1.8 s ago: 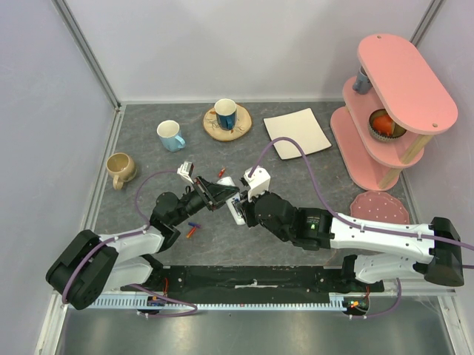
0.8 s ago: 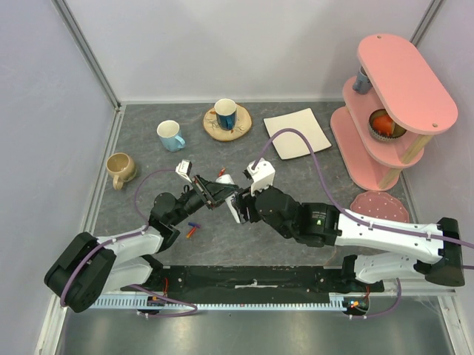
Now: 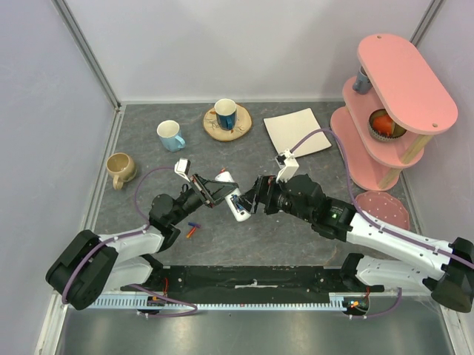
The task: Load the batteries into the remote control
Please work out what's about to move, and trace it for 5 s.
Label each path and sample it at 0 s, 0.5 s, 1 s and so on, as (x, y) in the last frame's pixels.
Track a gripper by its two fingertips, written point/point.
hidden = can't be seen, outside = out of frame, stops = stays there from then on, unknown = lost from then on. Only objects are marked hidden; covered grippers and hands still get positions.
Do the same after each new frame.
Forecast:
white remote control: (233, 197) (233, 197) (234, 197) (235, 198) (236, 200) (237, 197) (237, 199) (231, 212) (226, 218) stops
blue battery: (237, 202) (238, 203) (238, 204) (239, 205) (241, 207) (242, 205) (241, 206) (234, 219) (230, 225) stops
robot's left gripper: (237, 185)/(237, 184) (237, 184)/(237, 183) (238, 185)/(237, 184) (238, 186)/(238, 185) (240, 187)/(240, 186) (241, 185)/(241, 184) (242, 186)/(242, 185) (235, 203)/(235, 202) (230, 207)/(230, 207) stops
robot's right gripper: (237, 199)/(255, 197) (235, 193)/(251, 193) (234, 192)/(249, 195) (234, 194)/(248, 197) (238, 197)/(250, 200) (239, 198)/(251, 201) (242, 193)/(257, 191) (273, 197)/(286, 193) (277, 206)/(291, 199) (276, 209)/(288, 202) (278, 207)/(284, 204)

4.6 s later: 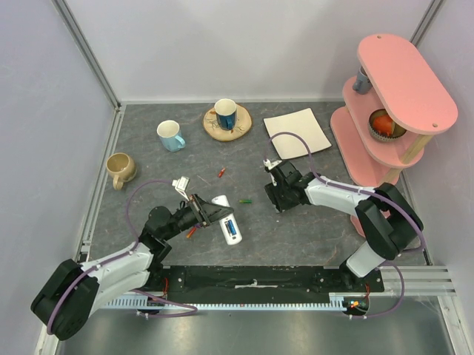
white remote control: (227, 220) (229, 220) (235, 210) (241, 205) (242, 205) (243, 205) (244, 207) (246, 209) stops
blue battery: (231, 227) (233, 227) (239, 216) (246, 211) hidden hidden hidden hidden hidden hidden hidden
white battery cover: (279, 203) (278, 202) (275, 196) (257, 208) (250, 209) (248, 211) (248, 214) (249, 216) stops
robot's left gripper: (232, 209)/(232, 209) (233, 209)/(234, 208) (238, 197)/(239, 196) (244, 195)/(245, 194) (246, 193)/(247, 192) (246, 194)/(247, 193) (248, 197)/(249, 195) (249, 200)/(250, 198) (249, 199)/(250, 197) (250, 200)/(251, 198) (252, 202)/(253, 200)
robot's right gripper: (277, 209)/(289, 204) (278, 207)/(283, 204) (277, 195)/(282, 193) (258, 213)/(263, 211) (251, 215)/(256, 212) (250, 215)/(255, 213) (250, 216)/(255, 213) (250, 216)/(256, 214) (251, 219)/(256, 216) (251, 219)/(256, 216) (249, 219)/(260, 213)

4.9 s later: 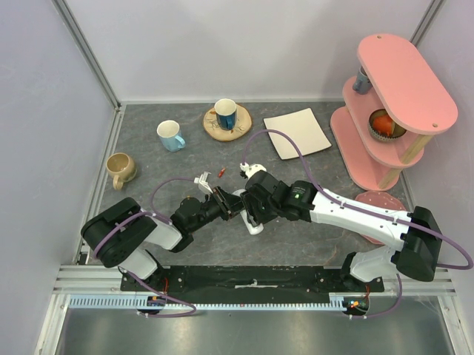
robot's left gripper: (252, 202)/(253, 200) (252, 202)/(253, 201) (253, 201)/(254, 199) (255, 206)/(255, 204) (258, 204)/(258, 202) (257, 203)/(257, 201) (257, 203)/(257, 202) (259, 203)/(259, 201) (260, 204)/(260, 203) (262, 206)/(262, 205) (263, 207)/(263, 205)
robot's right gripper: (249, 219)/(260, 214) (244, 218)/(260, 210) (254, 205)/(274, 197) (252, 218)/(265, 211) (251, 225)/(262, 218) (250, 226)/(258, 221) (247, 223)/(254, 219) (244, 221)/(251, 218) (243, 221)/(248, 219) (241, 220)/(247, 219) (243, 218)/(250, 215)

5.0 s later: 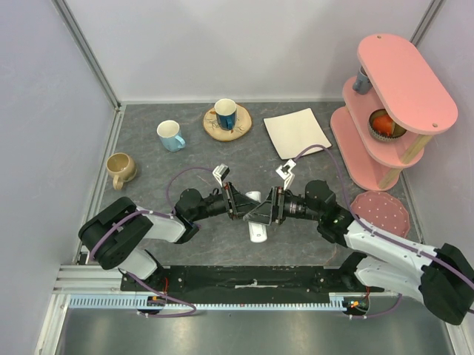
robot's right gripper: (244, 218)/(251, 216) (249, 226)/(255, 222) (249, 226)/(254, 224) (248, 225)/(252, 223) (246, 223)/(249, 222) (246, 222)/(248, 221) (249, 225)/(253, 223) stops

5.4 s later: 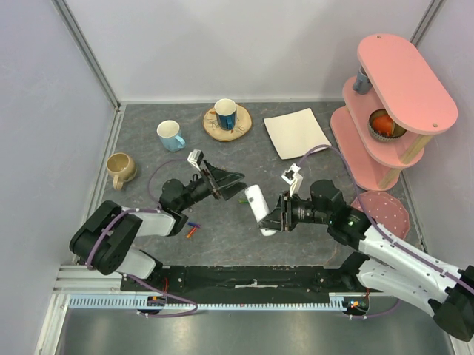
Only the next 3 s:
white remote control: (261, 210) hidden (295, 189) (296, 189) (294, 190) (292, 192) (293, 195)
robot's left gripper: (246, 184)/(244, 175) (225, 187)/(223, 186) (216, 199)/(218, 198) (215, 201)/(217, 200) (215, 202)/(217, 201) (213, 207)/(219, 204) (204, 210)/(217, 201)
robot's right gripper: (258, 224)/(261, 222) (307, 197)/(313, 195) (307, 199)/(311, 197) (307, 201)/(311, 198) (301, 204)/(309, 199) (281, 200)/(299, 193) (287, 203)/(309, 198)

